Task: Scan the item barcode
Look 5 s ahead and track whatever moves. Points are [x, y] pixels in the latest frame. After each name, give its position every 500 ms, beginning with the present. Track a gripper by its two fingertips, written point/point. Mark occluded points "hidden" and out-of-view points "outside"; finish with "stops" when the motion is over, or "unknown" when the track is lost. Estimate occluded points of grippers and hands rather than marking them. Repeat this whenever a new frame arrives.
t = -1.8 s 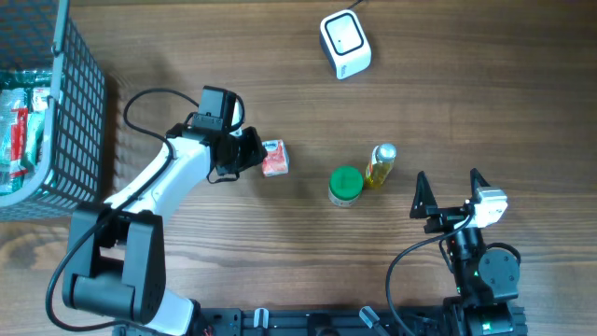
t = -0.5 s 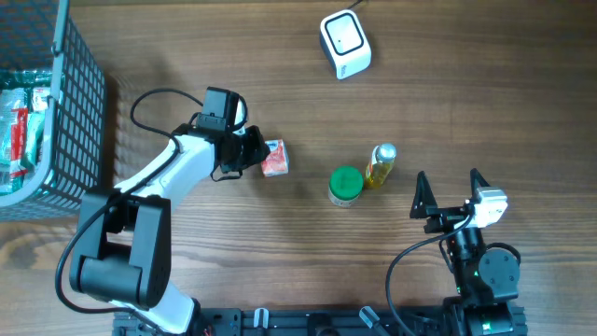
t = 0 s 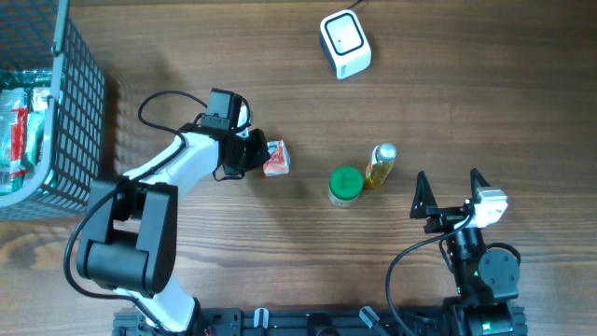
small red and white box: [276, 158] [250, 151] hidden hidden hidden hidden [258, 167] [264, 166] [291, 162] [307, 159] [308, 158]
robot's left gripper: [267, 158]/[267, 158] [242, 148]/[242, 148] [255, 159]/[255, 159] [255, 159]/[262, 162] [250, 156]/[279, 166] [236, 154]/[271, 153] [249, 167]/[275, 168] [262, 167]/[273, 168] [299, 159]/[309, 161] [297, 158]/[322, 161] [173, 24]/[219, 19]

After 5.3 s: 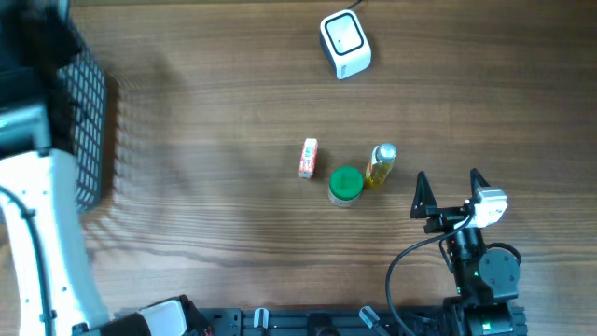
green 3M pouch: hidden [21, 131] [21, 131] [21, 131] [21, 131] [21, 130] [21, 129] hidden [87, 80] [243, 147] [248, 156]
red stick sachet: hidden [18, 142] hidden hidden hidden hidden [34, 146] hidden hidden [247, 155] [267, 162]
robot's left gripper: outside/[41, 18] outside/[15, 93] [16, 143]/[61, 129] [15, 145]/[60, 132] [19, 140]/[67, 131] [22, 145]/[53, 139] [29, 137]/[30, 137] outside [106, 69]/[107, 69] [243, 151]/[243, 151] [247, 161]/[268, 163]

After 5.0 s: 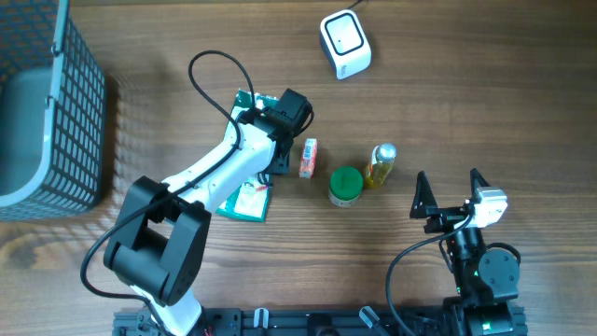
red stick sachet: [267, 162] [293, 166] stops
robot's left gripper: [247, 161]/[268, 163] [236, 145]/[268, 145] [159, 142]/[194, 132] [141, 141]/[180, 124] [135, 143]/[173, 125] stops

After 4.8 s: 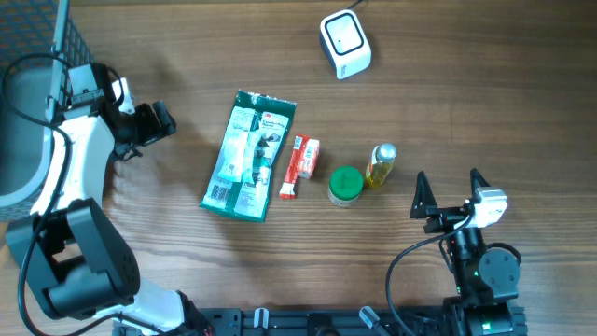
robot's right gripper: [422, 174]/[470, 171] [422, 174]/[470, 171] [422, 174]/[470, 171] [415, 176]/[460, 173] [409, 181]/[451, 179] [433, 162]/[484, 169] [384, 151]/[421, 159] [368, 154]/[409, 158] [364, 158]/[400, 160] [366, 157]/[397, 159] [369, 159]/[396, 161]

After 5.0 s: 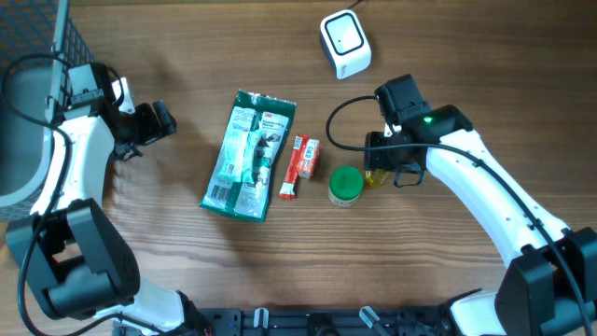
yellow bottle with silver cap: [380, 165] [380, 165] [380, 165] [380, 165] [388, 143] [359, 152] [351, 155] [356, 158] hidden hidden hidden
robot's right gripper: [369, 159]/[396, 161] [369, 160]/[396, 162] [369, 160]/[396, 162] [371, 155]/[390, 157] [400, 132]/[416, 136] [375, 142]/[378, 141] [375, 142]/[377, 141] [375, 144]/[378, 144] [396, 155]/[408, 158] [418, 156]/[435, 161] [388, 63]/[409, 61]

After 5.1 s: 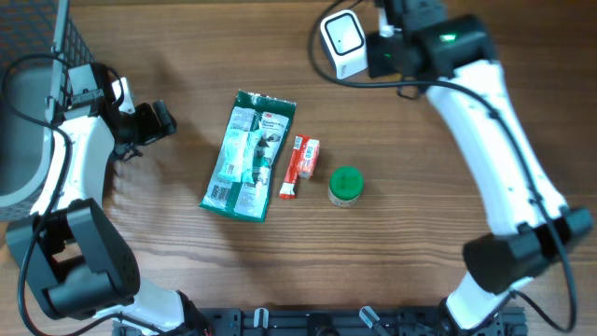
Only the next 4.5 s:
yellow bottle with silver cap: hidden hidden [368, 15] [388, 26] hidden [496, 160] [489, 164] stops
robot's right gripper: [375, 48]/[395, 43] [340, 26]/[353, 14] [338, 17]/[354, 10] [343, 35]/[358, 28] [474, 62]/[499, 64] [492, 147]/[509, 155] [479, 148]/[517, 165] [469, 106]/[518, 123] [359, 142]/[404, 147] [344, 101]/[388, 104]

